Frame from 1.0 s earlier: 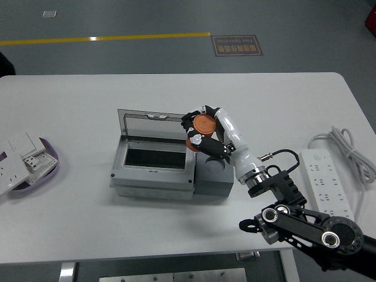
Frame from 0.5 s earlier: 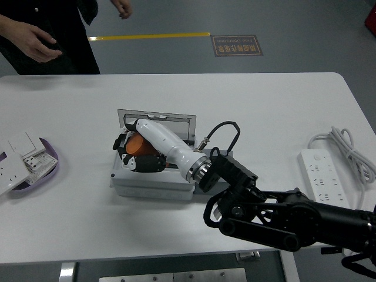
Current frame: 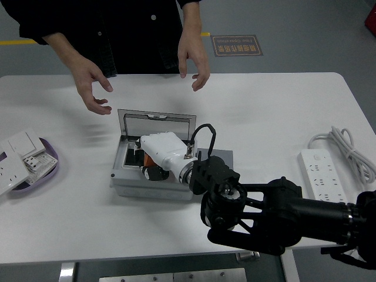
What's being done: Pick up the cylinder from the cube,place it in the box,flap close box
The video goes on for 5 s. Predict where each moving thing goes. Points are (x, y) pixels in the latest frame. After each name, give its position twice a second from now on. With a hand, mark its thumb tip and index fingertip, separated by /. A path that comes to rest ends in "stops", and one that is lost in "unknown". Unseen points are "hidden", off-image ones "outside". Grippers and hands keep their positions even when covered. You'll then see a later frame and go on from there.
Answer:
transparent box lid: (157, 126) (157, 126) (157, 126) (157, 126) (156, 126) (155, 131) (154, 151) (154, 155) stops
white and black robot hand: (142, 166)/(137, 155) (141, 167)/(136, 153) (130, 160)/(130, 143) (111, 155)/(118, 124) (133, 123)/(147, 91) (133, 141)/(143, 111) (132, 165)/(138, 136) (155, 144)/(161, 123) (207, 113)/(214, 99) (252, 91)/(259, 80) (280, 78)/(288, 68)
human hand on the left: (111, 90)/(110, 113) (129, 105)/(116, 132) (138, 111)/(119, 141) (139, 109)/(119, 141) (140, 112)/(119, 141) (140, 113)/(119, 141) (139, 117)/(116, 146) (50, 63)/(46, 87) (16, 72)/(7, 76) outside outside
human hand on the right: (183, 77)/(194, 90) (183, 105)/(197, 128) (184, 116)/(197, 143) (183, 116)/(197, 141) (183, 112)/(197, 143) (183, 113)/(202, 139) (179, 123)/(198, 140) (131, 84)/(142, 92) outside outside outside

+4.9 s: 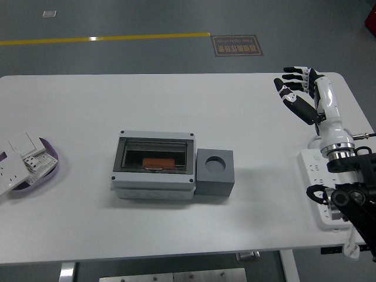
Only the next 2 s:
white and black robot hand: (276, 79)/(284, 69) (297, 72)/(303, 65) (297, 72)/(303, 66) (292, 74)/(297, 68) (290, 73)/(295, 67)

